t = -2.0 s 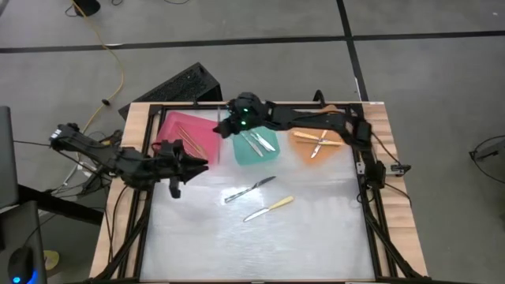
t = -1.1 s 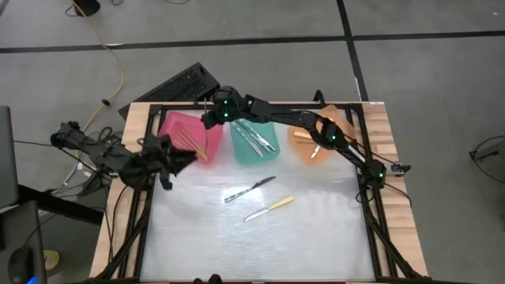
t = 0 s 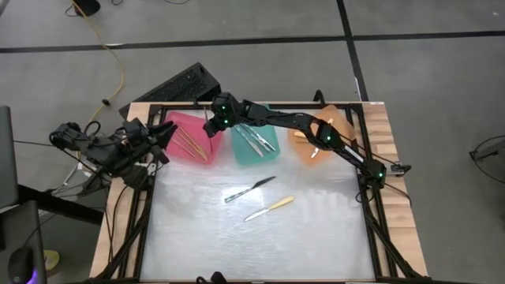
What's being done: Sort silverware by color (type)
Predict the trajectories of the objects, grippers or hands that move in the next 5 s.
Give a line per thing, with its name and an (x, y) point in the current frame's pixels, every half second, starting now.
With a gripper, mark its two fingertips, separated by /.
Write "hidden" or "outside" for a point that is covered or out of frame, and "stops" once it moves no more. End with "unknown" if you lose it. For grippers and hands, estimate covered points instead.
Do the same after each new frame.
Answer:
wooden chopstick: (208, 131) (208, 132) (208, 132) (207, 133) (205, 135) (197, 140) stops
robot's left gripper: (174, 123)/(176, 125) (173, 122)/(176, 125) (173, 122)/(176, 125) (173, 122)/(176, 125) (174, 123)/(176, 126) (174, 123)/(176, 126) (172, 120)/(174, 122) (160, 114)/(160, 117) (151, 109)/(150, 112) (139, 102)/(138, 105) (144, 107)/(143, 110)
robot's right gripper: (203, 128)/(204, 128) (203, 128)/(204, 127) (202, 130)/(203, 129) (201, 130)/(202, 129) (200, 131)/(202, 129) (199, 132)/(202, 128) (194, 99)/(196, 96) (227, 81)/(227, 76) (286, 113)/(283, 106) (315, 146)/(311, 139) (344, 140)/(341, 131)

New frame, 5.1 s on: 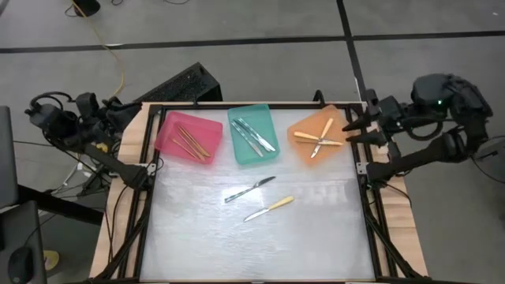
robot's left gripper: (143, 105)/(142, 107) (153, 109)/(153, 112) (176, 134)/(177, 138) (187, 147)/(187, 150) (191, 154)/(192, 158) (191, 152)/(191, 155) (190, 150)/(191, 153) stops
robot's right gripper: (343, 141)/(340, 132) (296, 154)/(294, 146) (258, 172)/(257, 165) (245, 180)/(245, 174) (246, 190)/(245, 179) (247, 194)/(246, 182) (243, 194)/(241, 183) (241, 200)/(239, 190) (240, 204)/(239, 195) (240, 202)/(239, 195) (238, 200)/(238, 198)

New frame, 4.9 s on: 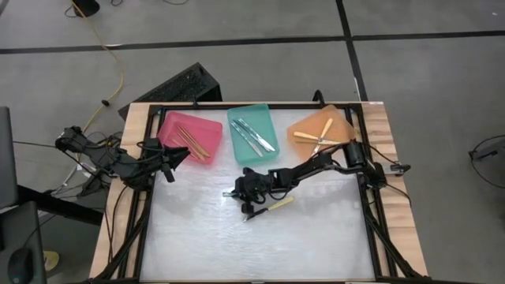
silver table knife: (250, 193) (248, 195) (245, 195) (235, 190) (231, 185) (229, 175) (229, 159) (235, 143) (245, 129) (253, 119) (255, 129)
robot's right gripper: (239, 200)/(239, 198) (232, 199)/(233, 197) (227, 195)/(227, 193) (216, 189)/(216, 187) (211, 183)/(212, 181) (207, 172)/(208, 170) (209, 157)/(209, 155) (222, 124)/(223, 123) (231, 104)/(233, 102) (234, 113)/(235, 112) (237, 123)/(238, 121)

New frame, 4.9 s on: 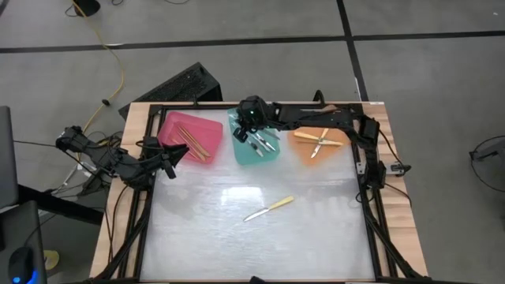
robot's right gripper: (236, 120)/(237, 119) (242, 131)/(243, 130) (242, 131)/(243, 129) (240, 123)/(242, 122) (241, 122)/(242, 121) (240, 123)/(242, 122) (241, 122)/(243, 121) (245, 123)/(246, 123) (237, 118)/(238, 118) (237, 126)/(239, 124) (236, 129)/(238, 127)

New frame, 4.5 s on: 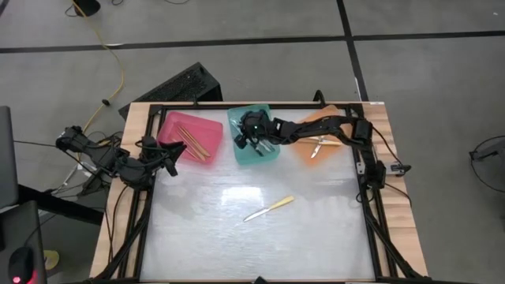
robot's right gripper: (237, 126)/(239, 124) (236, 129)/(238, 127) (235, 130)/(239, 126) (217, 118)/(221, 114) (218, 44)/(225, 37) (242, 65)/(245, 58) (266, 150)/(265, 142) (282, 211)/(280, 203) (271, 224)/(269, 217) (271, 219)/(270, 212) (274, 221)/(271, 213)

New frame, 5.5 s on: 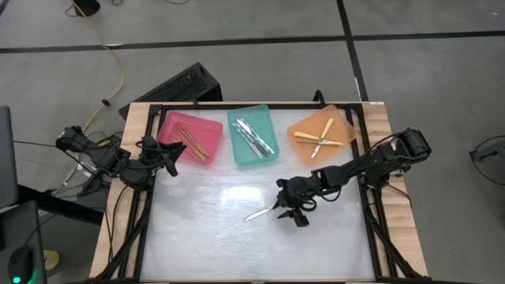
yellow-handled knife: (270, 208) (270, 208) (270, 208) (270, 207) (269, 203) (267, 202) (262, 198) (265, 177) (276, 142) (294, 122) (298, 122)
robot's right gripper: (277, 219)/(273, 210) (280, 208)/(277, 200) (280, 207)/(279, 199) (278, 205)/(277, 199) (279, 204)/(279, 201) (274, 203)/(274, 200) (267, 201)/(267, 198) (269, 181)/(270, 178) (280, 147)/(281, 144) (297, 127)/(299, 125) (305, 132)/(307, 130)

